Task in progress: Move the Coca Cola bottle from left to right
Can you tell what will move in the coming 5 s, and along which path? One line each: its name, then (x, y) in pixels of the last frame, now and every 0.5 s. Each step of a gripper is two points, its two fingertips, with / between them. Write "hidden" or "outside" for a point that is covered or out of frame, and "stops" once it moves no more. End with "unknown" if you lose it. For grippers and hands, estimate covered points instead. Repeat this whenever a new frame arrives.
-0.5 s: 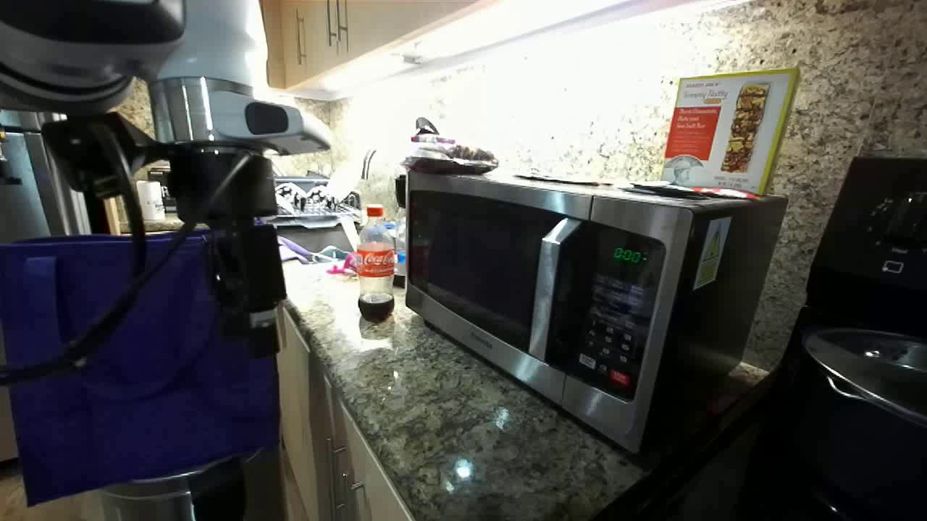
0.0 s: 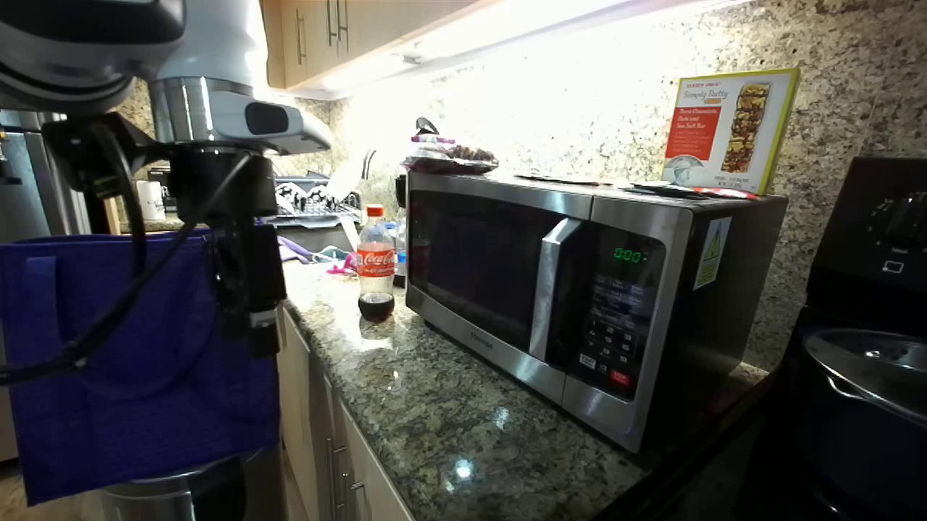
gripper: (264, 355)/(238, 341) (329, 289)/(293, 288) (394, 242)/(350, 249) (395, 217)/(354, 225) (369, 213)/(328, 218) (382, 215)/(340, 220) (394, 216)/(354, 222) (395, 224)/(372, 227) (394, 225)/(367, 228) (390, 224)/(373, 226) (390, 221)/(373, 223)

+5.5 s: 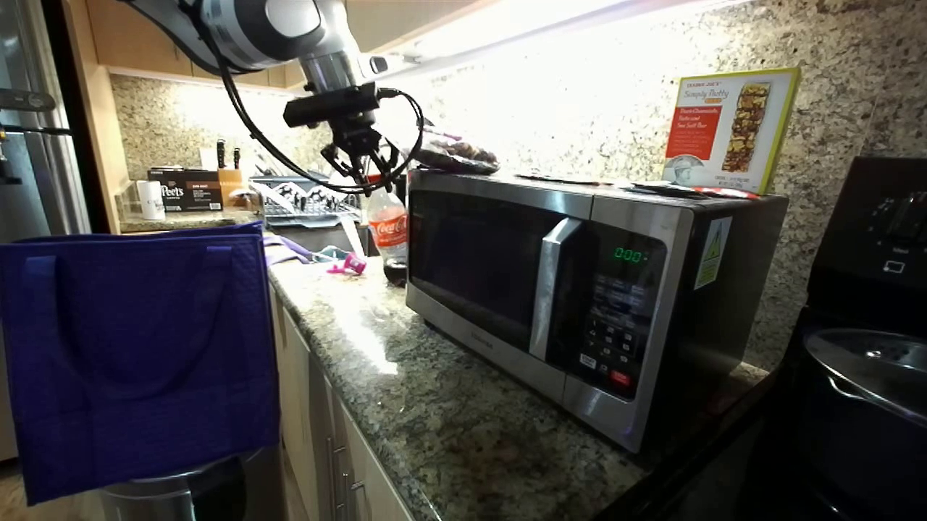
Coca-Cola bottle: (387, 232) (354, 228) (365, 240) (387, 269) (412, 305) (444, 353) (479, 394) (512, 410) (524, 417) (536, 412) (536, 412)
gripper: (388, 193)/(371, 196) (355, 183)/(335, 186) (367, 186)/(347, 189) (390, 208)/(370, 209) (417, 240)/(397, 238) (442, 283)/(422, 275) (490, 305)/(467, 295) (516, 341)/(492, 326) (526, 340)/(498, 324) (555, 313)/(496, 288) (536, 232)/(478, 231)

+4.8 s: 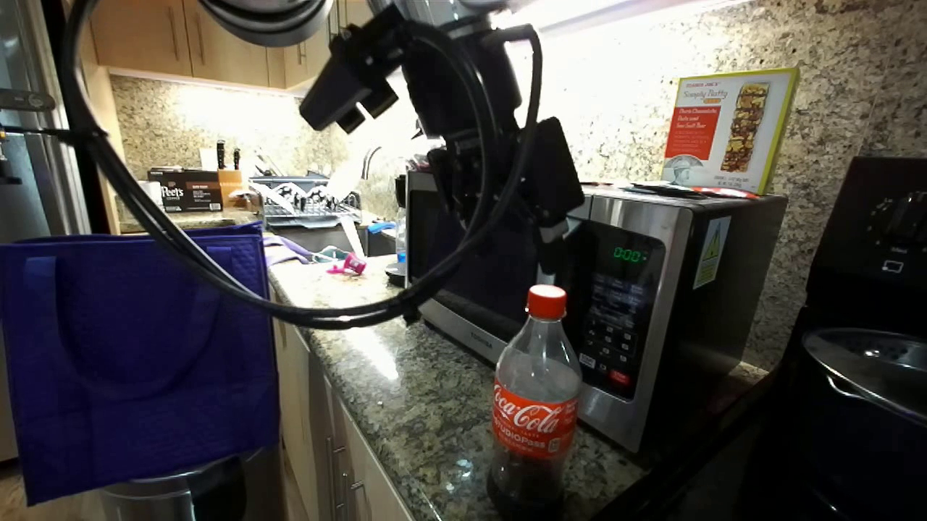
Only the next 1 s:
gripper: (553, 269)/(490, 255) (485, 207)/(436, 214) (405, 230)/(369, 225)

